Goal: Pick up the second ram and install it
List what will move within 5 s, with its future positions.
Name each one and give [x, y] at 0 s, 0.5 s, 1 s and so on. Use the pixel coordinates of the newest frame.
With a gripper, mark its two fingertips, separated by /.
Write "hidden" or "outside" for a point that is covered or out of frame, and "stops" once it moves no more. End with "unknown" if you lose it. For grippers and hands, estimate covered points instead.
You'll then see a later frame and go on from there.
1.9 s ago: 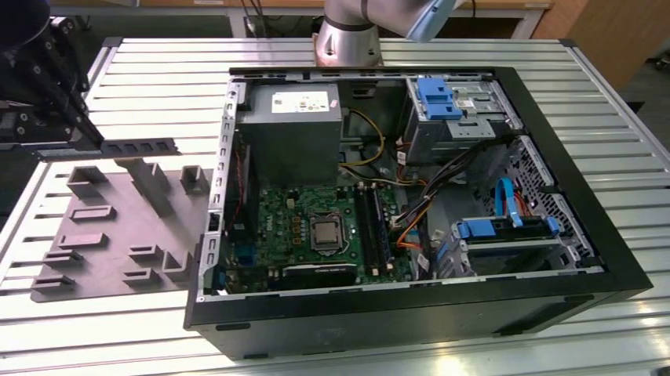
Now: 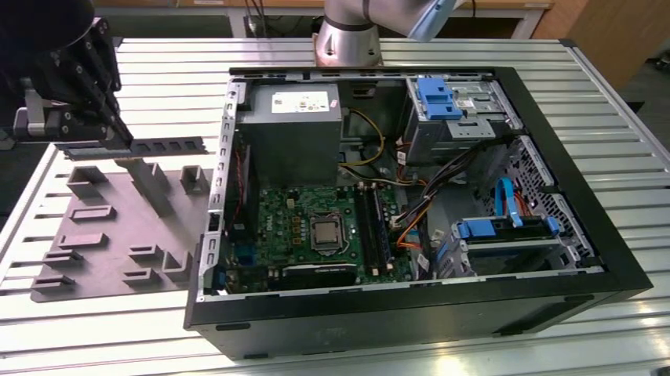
blue RAM stick: [135, 148] [144, 148] [152, 147] [161, 147] [170, 147] [178, 147] [186, 146] [192, 146] [198, 146] [204, 145] [211, 145]
gripper: [118, 147]/[117, 148] [126, 146]/[125, 148] [135, 146]/[135, 148] [145, 146]/[145, 147] [154, 145]/[154, 147] [163, 145]/[163, 146] [172, 145]/[171, 146] [179, 144]/[178, 146] [185, 144]/[184, 145] [191, 144]/[191, 145] [197, 144]/[197, 145]

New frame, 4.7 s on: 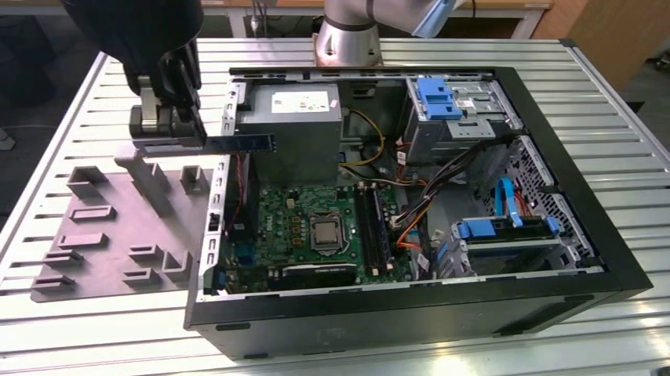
blue RAM stick: [206, 145] [213, 145] [220, 145] [228, 145] [238, 144] [246, 144] [256, 144] [267, 143] [276, 143] [285, 143] [295, 144]
gripper: [193, 144]/[193, 145] [200, 143]/[200, 145] [207, 143]/[207, 145] [215, 143]/[215, 144] [225, 142]/[225, 144] [236, 142]/[236, 143] [246, 142]/[246, 143] [257, 141]/[257, 143] [267, 141]/[267, 142] [277, 141]/[277, 142] [287, 141]/[287, 143]

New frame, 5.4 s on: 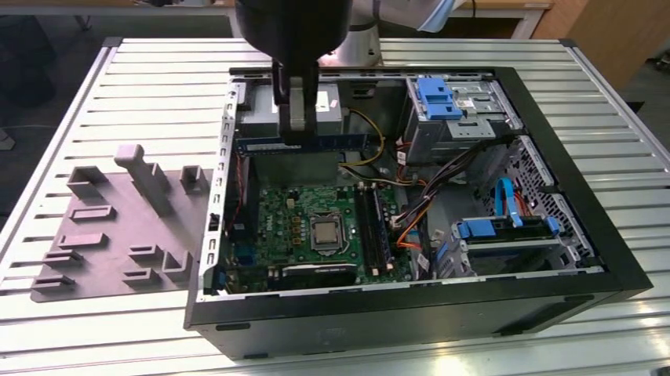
blue RAM stick: [303, 144] [310, 145] [317, 147] [323, 148] [327, 149] [331, 150] [335, 151] [340, 154] [345, 156] [348, 159] [349, 162]
gripper: [295, 142]/[295, 143] [304, 143]/[304, 145] [310, 145]/[310, 146] [316, 146]/[316, 147] [319, 147]/[319, 148] [324, 148]/[324, 149] [329, 149]/[329, 150] [335, 150]/[335, 151] [340, 153]/[340, 154] [342, 157]/[342, 158] [341, 160]/[342, 162]

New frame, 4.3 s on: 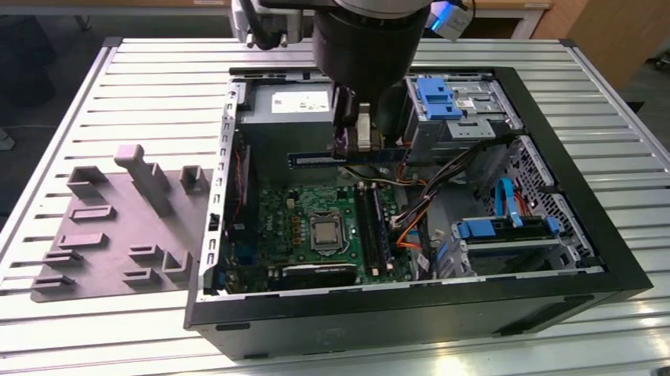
blue RAM stick: [348, 158] [349, 161] [350, 164] [352, 167] [353, 170] [359, 172] [366, 174] [372, 175] [375, 177] stops
gripper: [341, 155]/[341, 157] [342, 159]/[342, 160] [342, 162]/[342, 164] [343, 165]/[343, 167] [348, 168]/[348, 169] [355, 170]/[355, 171] [362, 172]/[362, 173] [366, 174]/[366, 175] [370, 176]/[370, 177] stops

